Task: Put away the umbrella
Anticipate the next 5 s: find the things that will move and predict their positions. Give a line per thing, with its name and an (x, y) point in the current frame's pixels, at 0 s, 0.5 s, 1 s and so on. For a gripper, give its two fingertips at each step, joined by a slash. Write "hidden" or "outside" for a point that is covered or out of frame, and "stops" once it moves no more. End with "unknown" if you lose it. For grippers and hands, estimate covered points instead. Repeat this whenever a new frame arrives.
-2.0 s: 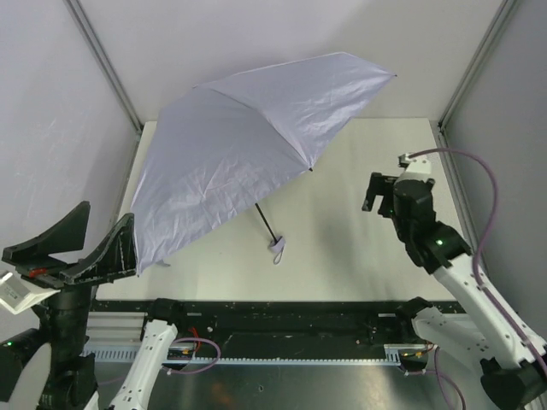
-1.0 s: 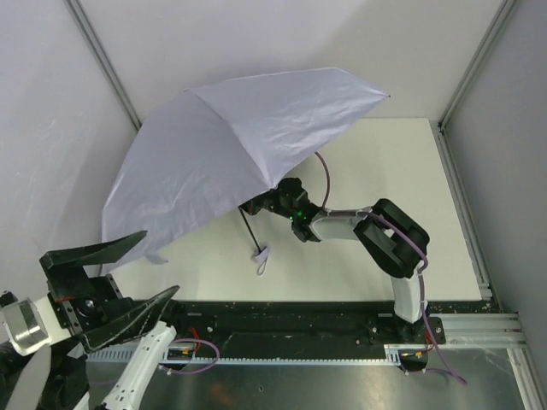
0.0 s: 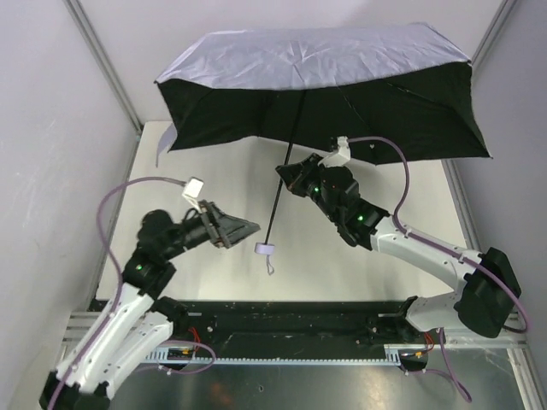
lavender folding umbrella: (318, 109) (318, 119) (311, 126) (303, 133) (294, 139) (293, 146) (294, 152) (293, 160) (297, 172) (298, 190) (290, 146)
robot's left gripper: (248, 221)/(258, 224) (278, 227)/(287, 227) (280, 235)/(281, 235) (277, 239)/(278, 239) (273, 236)/(285, 240) (283, 221)/(303, 225) (302, 223)/(304, 223) (310, 230)/(310, 231) (313, 235)/(314, 236) (307, 233)/(318, 240) (305, 230)/(306, 230)
robot's right gripper: (280, 167)/(280, 167) (278, 180)/(278, 180) (280, 168)/(286, 172) (278, 143)/(282, 147) (267, 151)/(267, 152) (287, 165)/(288, 165) (281, 164)/(294, 166) (285, 166)/(293, 168) (287, 163)/(287, 162) (289, 166)/(289, 166) (285, 146)/(286, 146)

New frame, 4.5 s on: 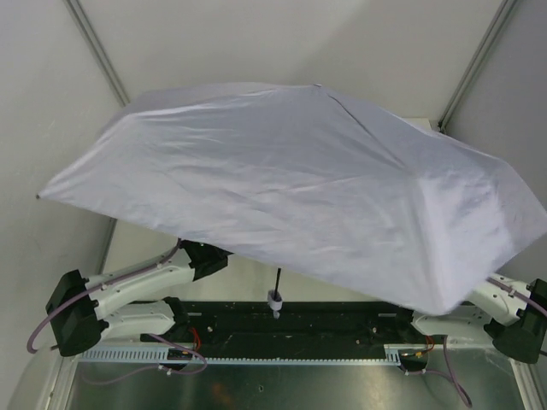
lavender folding umbrella: (297, 191) (290, 142) (296, 121) (306, 123) (310, 127) (314, 128) (315, 128) (315, 138) (316, 145) (314, 137) (324, 128)
robot's left gripper: (306, 233)/(317, 240) (304, 228)/(306, 229) (312, 220)/(313, 221) (321, 229)/(322, 229) (323, 229)/(324, 229) (326, 228)/(327, 229) (330, 229)/(331, 229) (320, 228)/(320, 229) (313, 236)/(314, 237) (288, 255)/(295, 258) (290, 239)/(291, 239)
robot's right gripper: (289, 165)/(290, 165) (285, 144)/(286, 144) (294, 115)/(305, 118) (301, 102)/(304, 110) (304, 95)/(304, 104) (309, 95)/(309, 101) (309, 96)/(309, 96) (311, 109)/(312, 110) (301, 136)/(303, 136) (285, 136)/(286, 136) (295, 122)/(296, 122)

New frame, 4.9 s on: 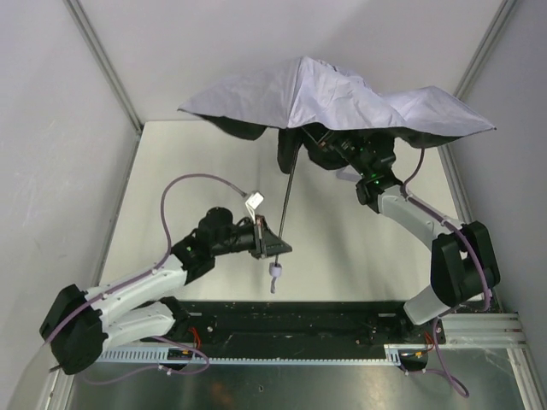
lavender folding umbrella: (325, 126) (318, 144) (314, 161) (319, 172) (317, 185) (319, 179) (313, 175) (306, 173) (296, 176) (285, 173) (270, 163)
robot's left gripper: (290, 244)/(290, 244) (298, 214)/(298, 214) (282, 253)/(292, 259) (231, 203)/(234, 234) (241, 157)/(262, 158) (255, 175)/(267, 182) (276, 165)/(284, 169) (283, 159)/(283, 159) (270, 157)/(270, 157) (267, 157)/(268, 157) (252, 148)/(252, 148)
robot's right gripper: (297, 121)/(298, 122) (279, 153)/(280, 153) (289, 170)/(290, 169) (292, 192)/(292, 190) (300, 208)/(299, 206) (298, 202)/(298, 199) (295, 203)/(294, 200) (291, 206)/(290, 200) (296, 222)/(305, 207) (288, 232)/(297, 219) (308, 236)/(317, 225)

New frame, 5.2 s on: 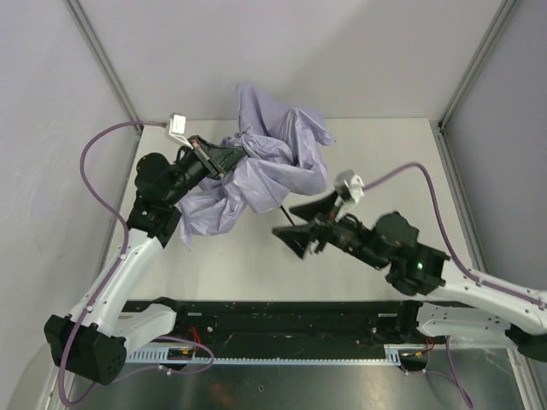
lavender folding umbrella: (260, 166) (255, 171) (253, 171) (263, 175) (270, 184) (270, 201) (275, 207) (275, 207) (275, 208) (274, 211) (272, 214)
robot's left gripper: (244, 148)/(245, 147) (244, 152)/(245, 152) (246, 155)/(247, 155) (252, 173)/(253, 174) (257, 187)/(257, 188) (272, 205)/(272, 206) (273, 205)/(273, 206) (268, 201)/(268, 202) (267, 203)/(267, 204) (268, 202)/(268, 203) (270, 195)/(270, 196)
robot's right gripper: (274, 229)/(289, 210) (261, 202)/(270, 194) (241, 229)/(241, 229) (281, 238)/(287, 215) (316, 213)/(332, 196) (278, 219)/(280, 215) (290, 233)/(303, 208) (362, 161)/(393, 159) (384, 120)/(393, 124) (310, 164)/(317, 165) (341, 154)/(357, 158)

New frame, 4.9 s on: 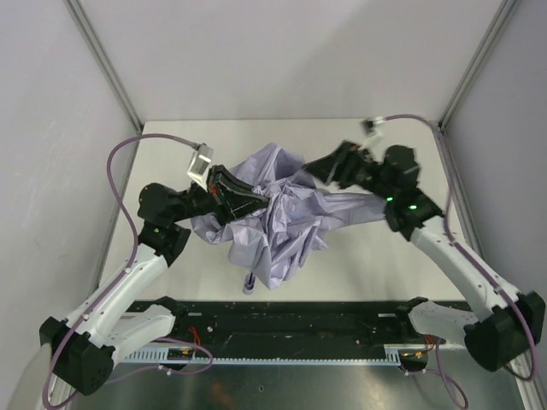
lavender folding umbrella: (275, 214) (261, 215) (255, 224) (257, 221) (258, 218) (267, 222) (266, 218) (260, 214) (254, 209) (250, 201) (249, 197)
robot's left gripper: (272, 197)/(272, 198) (253, 192)/(253, 193) (253, 204)/(253, 205) (253, 204)/(253, 205) (257, 199)/(257, 200) (272, 198)/(272, 200) (265, 185)/(265, 186) (249, 174)/(249, 174) (248, 173)/(248, 173) (242, 165)/(242, 165) (242, 166)/(242, 166)
robot's right gripper: (303, 166)/(314, 167) (378, 171)/(403, 169) (331, 209)/(347, 188) (331, 213)/(337, 202) (318, 199)/(318, 199) (275, 204)/(275, 204) (303, 179)/(321, 166) (314, 198)/(328, 182) (294, 213)/(308, 202) (282, 230)/(291, 238) (276, 233)/(280, 239)

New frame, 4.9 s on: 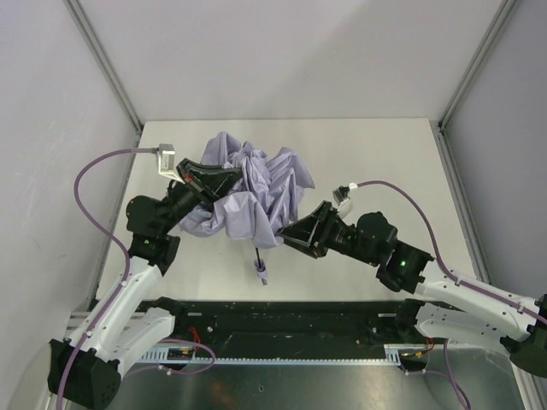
lavender folding umbrella: (250, 198) (244, 190) (242, 185) (240, 179) (245, 192) (247, 213) (243, 224) (241, 221) (248, 228) (277, 225) (327, 212)
robot's left gripper: (242, 166)/(242, 166) (238, 162)/(239, 163) (231, 151)/(232, 151) (225, 141)/(226, 141) (236, 157)/(237, 158) (238, 177)/(238, 178) (254, 192)/(254, 193) (263, 197)/(262, 198) (261, 192)/(261, 194) (258, 170)/(250, 193) (227, 163)/(236, 166)
robot's right gripper: (277, 232)/(282, 239) (281, 234)/(281, 234) (274, 244)/(274, 244) (252, 299)/(246, 284) (332, 206)/(341, 189) (279, 236)/(288, 209) (248, 234)/(252, 205) (238, 239)/(233, 211) (238, 232)/(237, 229) (267, 236)/(267, 232) (309, 205)/(312, 202)

